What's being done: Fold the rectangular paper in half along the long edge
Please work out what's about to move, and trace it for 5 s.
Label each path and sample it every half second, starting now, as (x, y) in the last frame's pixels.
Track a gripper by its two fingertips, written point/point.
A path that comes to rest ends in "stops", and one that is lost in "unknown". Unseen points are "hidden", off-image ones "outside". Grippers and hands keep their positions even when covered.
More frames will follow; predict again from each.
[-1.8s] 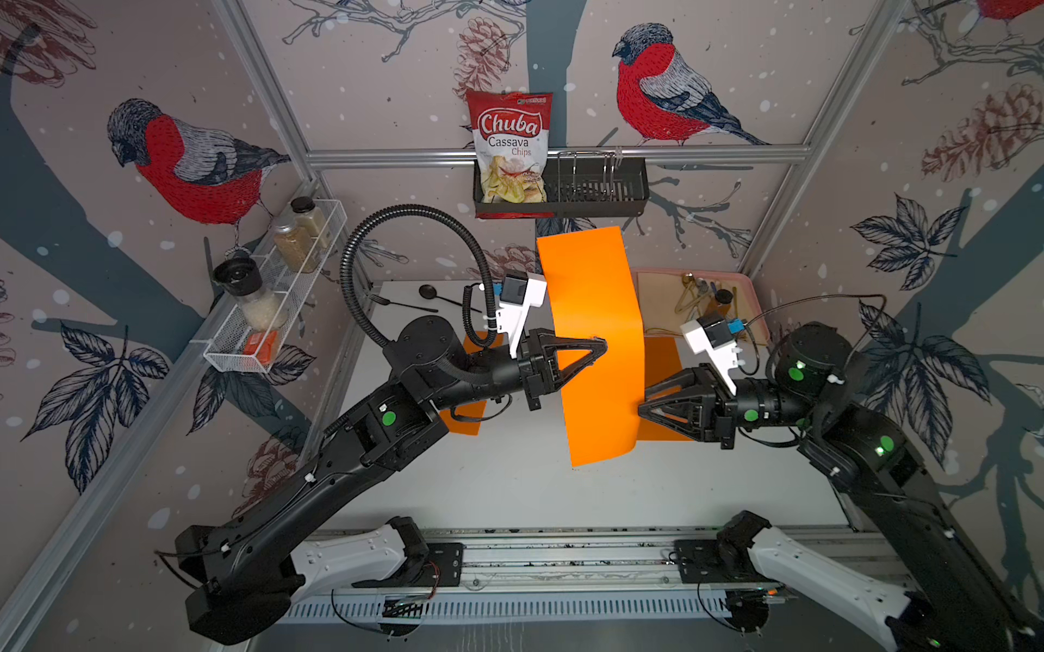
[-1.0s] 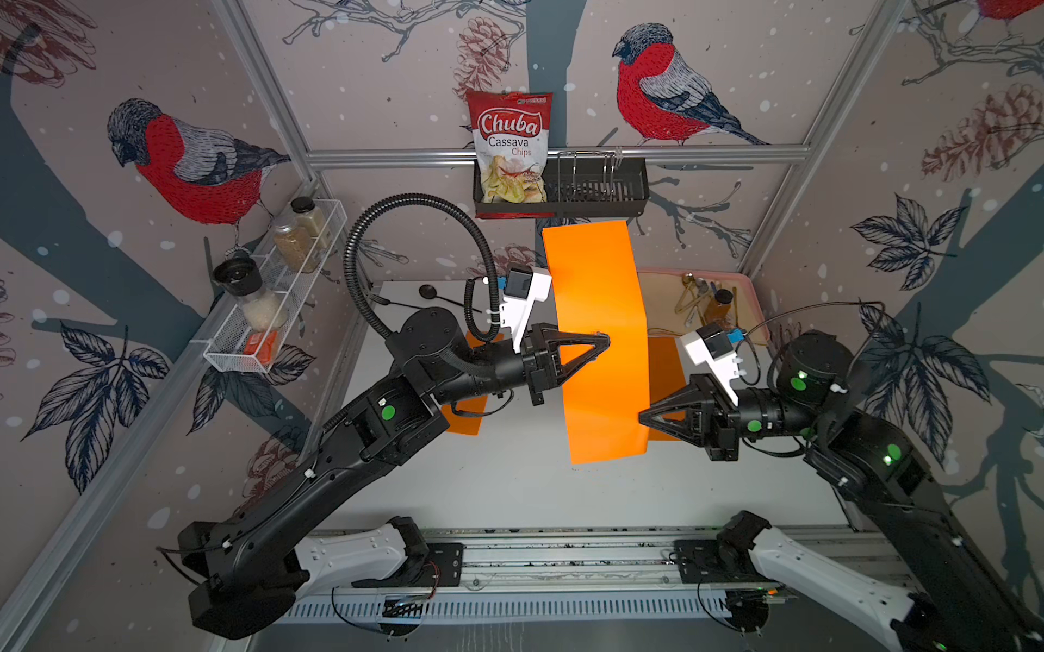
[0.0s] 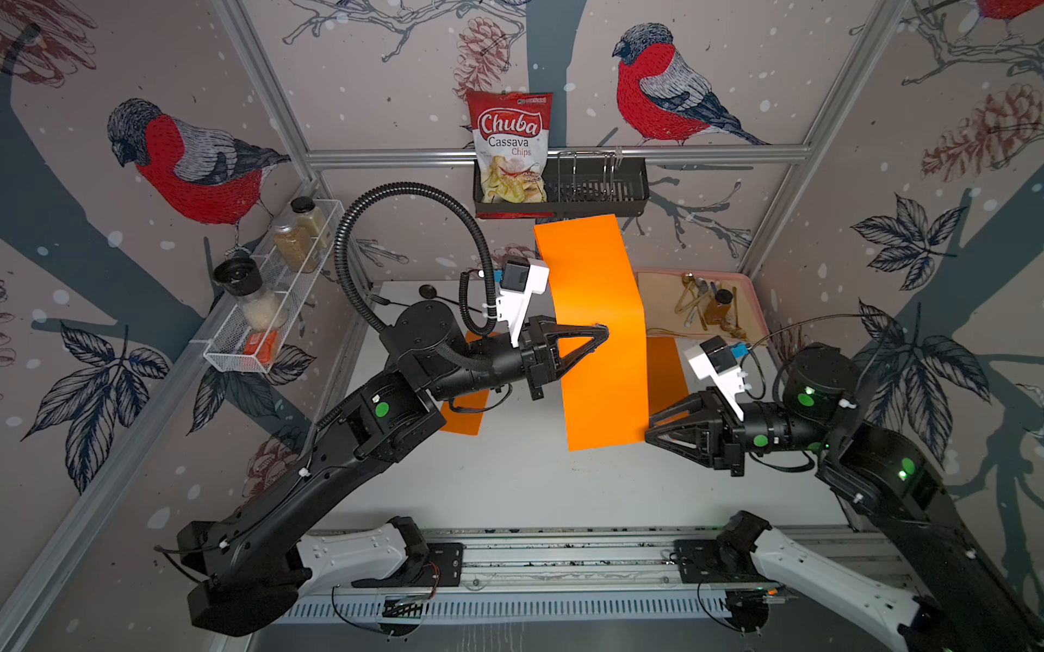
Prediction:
folded orange paper: (599, 333) (600, 330) (598, 326) (588, 325) (577, 355) (566, 385) (561, 401) (560, 401) (559, 401) (559, 393) (550, 391)
robot's left gripper: (605, 334)/(606, 334) (607, 331)/(607, 332) (606, 330)/(606, 331) (594, 331)/(594, 332) (585, 357)/(586, 357) (563, 390)/(563, 390) (551, 393)/(561, 391) (524, 385)/(543, 383) (561, 409)/(562, 409) (562, 408)/(562, 408) (544, 398)/(544, 398)
robot's right gripper: (644, 434)/(642, 425) (646, 439)/(645, 433) (646, 437)/(646, 437) (665, 409)/(669, 382) (636, 327)/(660, 325) (609, 358)/(633, 360) (604, 373)/(626, 375) (603, 377)/(626, 379) (633, 366)/(657, 371) (657, 365)/(682, 374) (671, 374)/(697, 385)

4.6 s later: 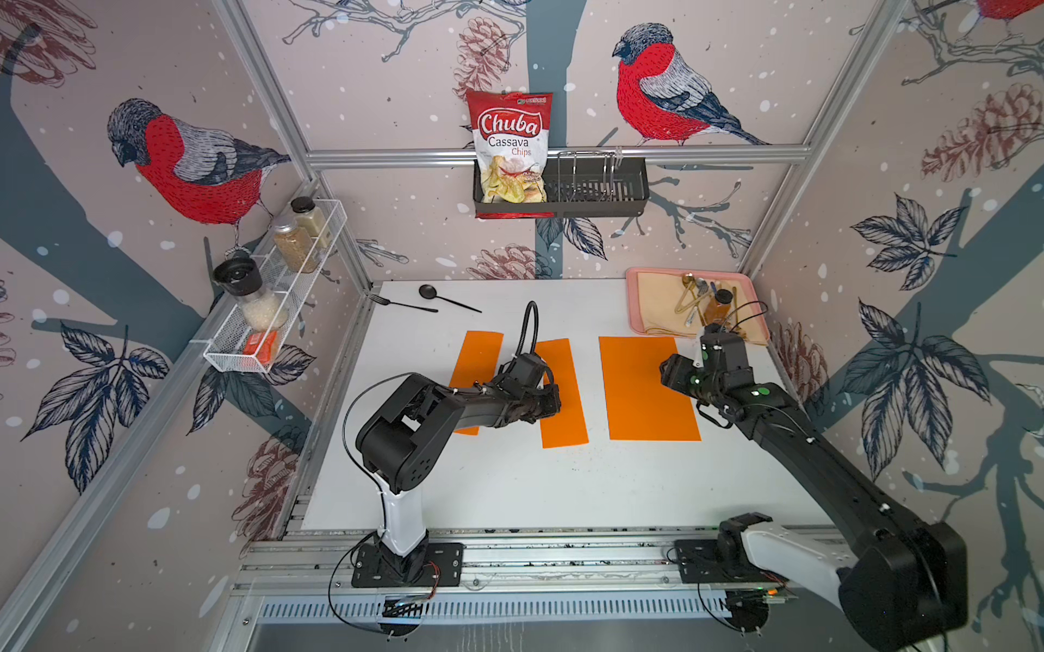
folded orange paper: (559, 391) (548, 391) (537, 390) stops
orange paper sheet: (648, 388) (648, 388) (648, 388) (644, 385) (632, 381) (617, 388) (608, 401) stops
robot's left gripper: (558, 405)/(559, 405) (542, 397)/(543, 397) (531, 393)/(543, 390) (540, 385)/(548, 383) (535, 389)/(544, 386) (534, 387)/(544, 384) (552, 387)/(558, 385) (561, 390)/(565, 390) (560, 395)/(564, 395) stops
robot's right gripper: (662, 366)/(686, 376) (676, 375)/(702, 387) (682, 377)/(706, 392) (645, 384)/(669, 393) (624, 383)/(647, 389) (617, 395)/(641, 401) (628, 380)/(651, 387) (642, 396)/(667, 405) (633, 399)/(656, 409) (626, 391)/(647, 401) (623, 388)/(642, 398)

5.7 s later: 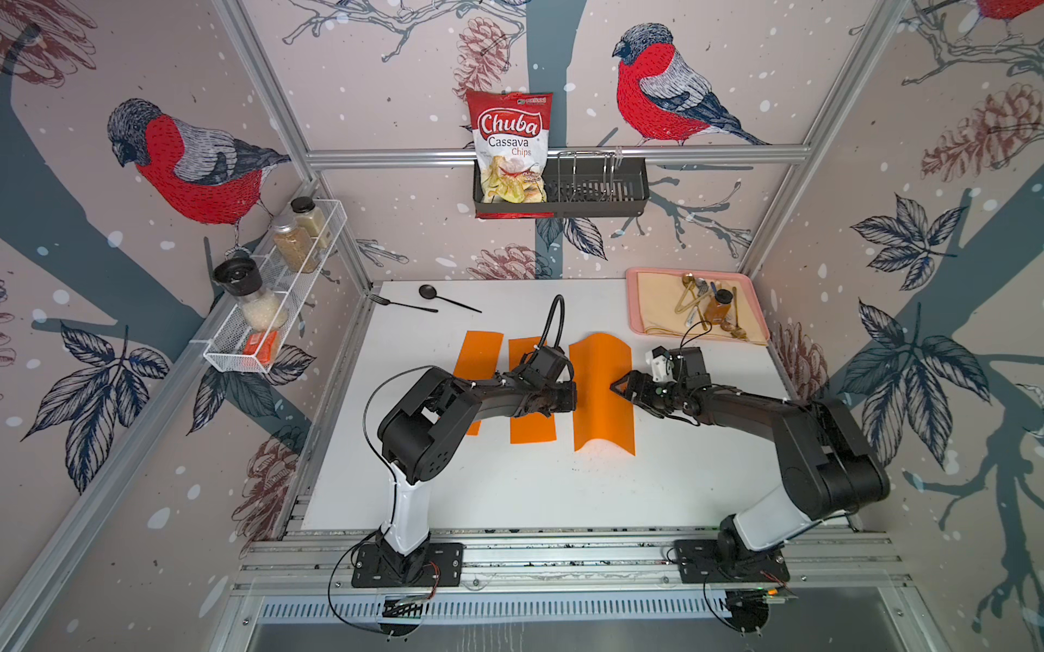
orange paper sheet: (602, 391) (601, 391) (601, 391) (601, 392) (599, 393) (598, 393) (597, 392) (597, 391) (602, 374) (598, 358) (590, 342)
robot's left gripper: (572, 403)/(575, 402) (574, 404)/(577, 404) (575, 405)/(578, 405) (576, 405)/(579, 405) (577, 406)/(579, 406) (577, 407)/(579, 407) (578, 407)/(581, 407) (575, 409)/(583, 409) (560, 384)/(571, 383) (521, 332)/(524, 332) (553, 337)/(558, 339)
robot's right gripper: (611, 388)/(632, 400) (609, 384)/(629, 396) (603, 388)/(621, 398) (598, 389)/(612, 397) (594, 397)/(608, 404) (589, 399)/(602, 404) (590, 396)/(598, 400) (591, 396)/(596, 398) (592, 382)/(596, 384) (590, 355)/(589, 355) (599, 360)/(591, 358)

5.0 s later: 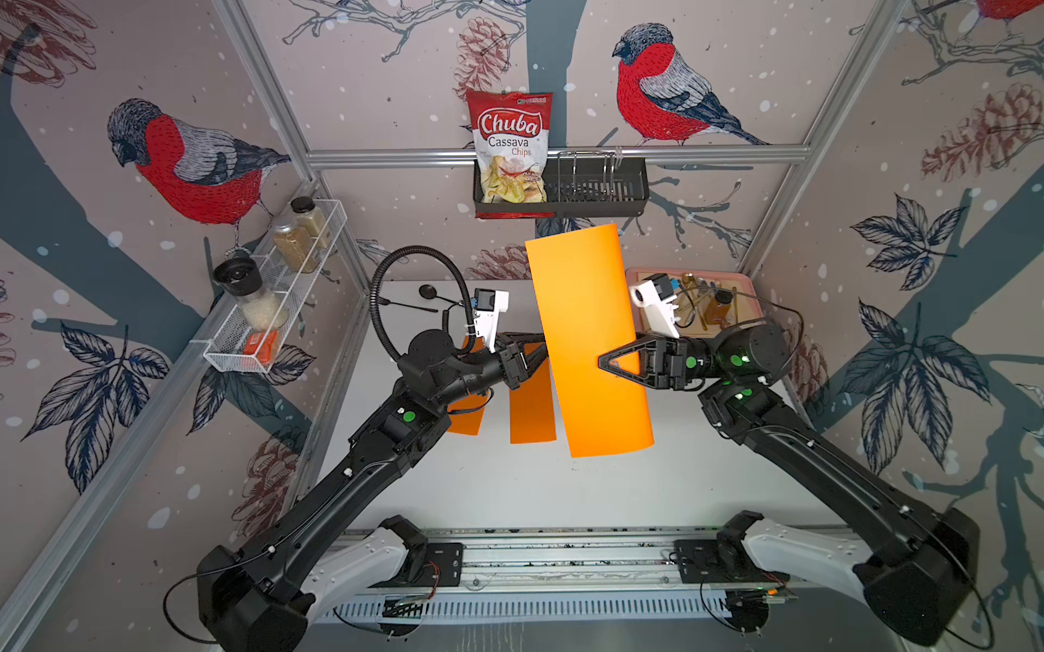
orange paper sheet: (590, 342) (595, 336) (598, 336) (596, 338) (594, 338) (599, 337) (607, 335) (612, 330) stops
robot's left gripper: (553, 337)/(558, 339) (570, 345)/(575, 350) (579, 344)/(585, 352) (586, 347)/(592, 354) stops
robot's right gripper: (599, 360)/(591, 358) (601, 346)/(595, 345) (602, 345)/(596, 345) (601, 348)/(594, 347) (598, 347)/(591, 346) (610, 341)/(599, 339) (610, 339)/(602, 338) (612, 334)/(604, 333) stops

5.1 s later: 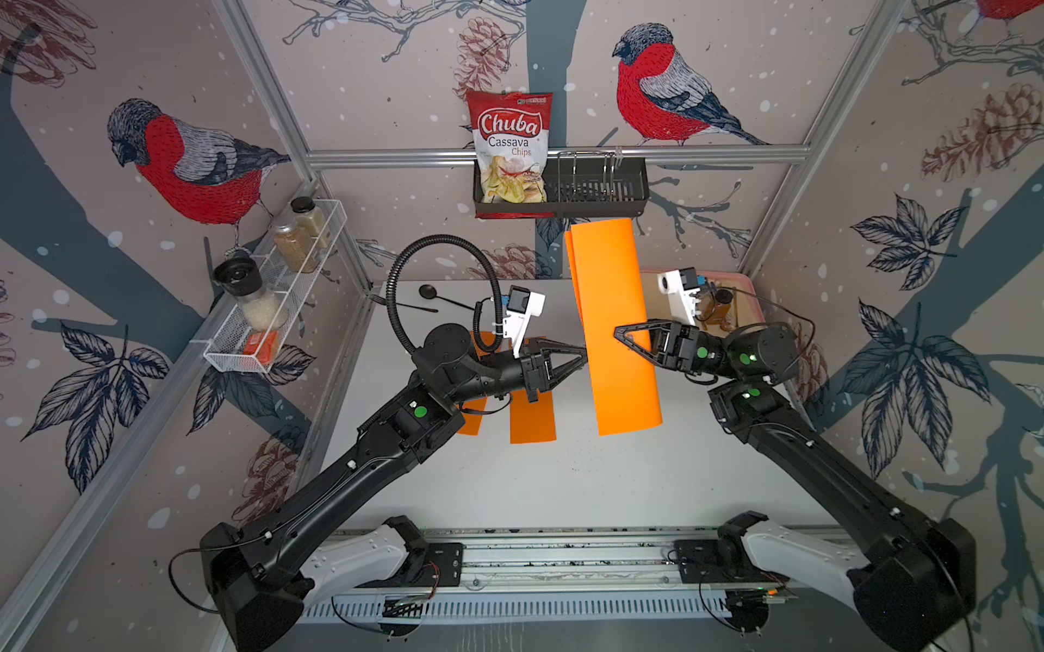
robot's left gripper: (590, 353)/(590, 353) (590, 353)/(590, 353) (590, 352)/(590, 352) (590, 352)/(590, 352) (590, 353)/(590, 353) (590, 354)/(590, 354) (590, 353)/(590, 354) (583, 345)/(590, 353) (577, 337)/(587, 349) (581, 339)/(591, 349) (589, 345)/(590, 346)

